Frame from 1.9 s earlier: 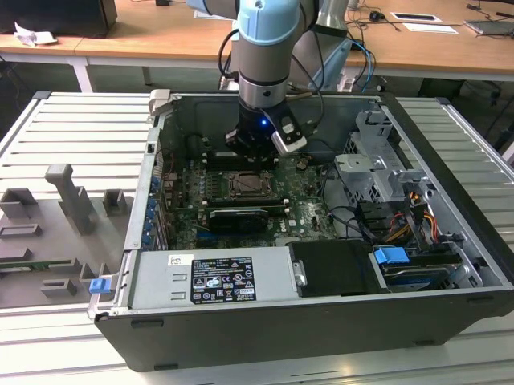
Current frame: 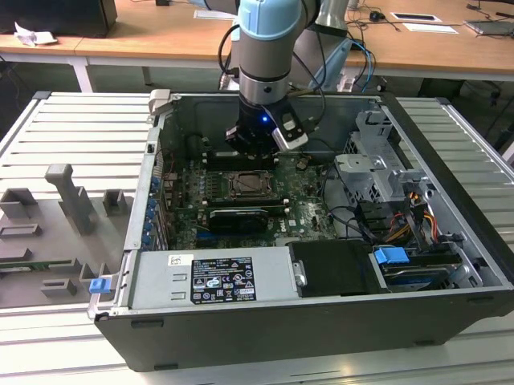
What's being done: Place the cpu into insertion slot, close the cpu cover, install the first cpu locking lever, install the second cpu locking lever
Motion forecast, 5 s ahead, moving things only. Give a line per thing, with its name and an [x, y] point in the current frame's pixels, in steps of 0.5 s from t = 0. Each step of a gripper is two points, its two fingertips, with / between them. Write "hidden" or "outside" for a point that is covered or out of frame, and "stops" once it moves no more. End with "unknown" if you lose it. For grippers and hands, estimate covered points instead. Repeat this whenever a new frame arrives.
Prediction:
gripper: [257, 168]/[256, 168] [257, 170]/[257, 170] [257, 171]/[257, 171] [257, 172]/[257, 172] [258, 173]/[257, 173] [258, 172]/[258, 172] [259, 178]/[259, 178] [260, 175]/[259, 175] [260, 171]/[260, 171] [261, 176]/[261, 176] [260, 181]/[260, 181]

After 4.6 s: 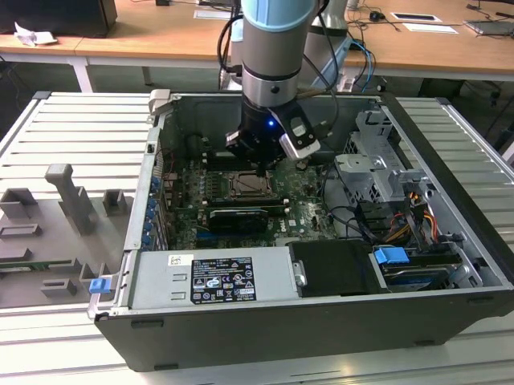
gripper: [261, 177]/[261, 177] [261, 182]/[260, 183] [261, 188]/[261, 188] [256, 189]/[256, 189] [248, 190]/[248, 190] [243, 194]/[243, 194] [241, 198]/[240, 198] [235, 199]/[234, 199] [232, 198]/[231, 198] stops

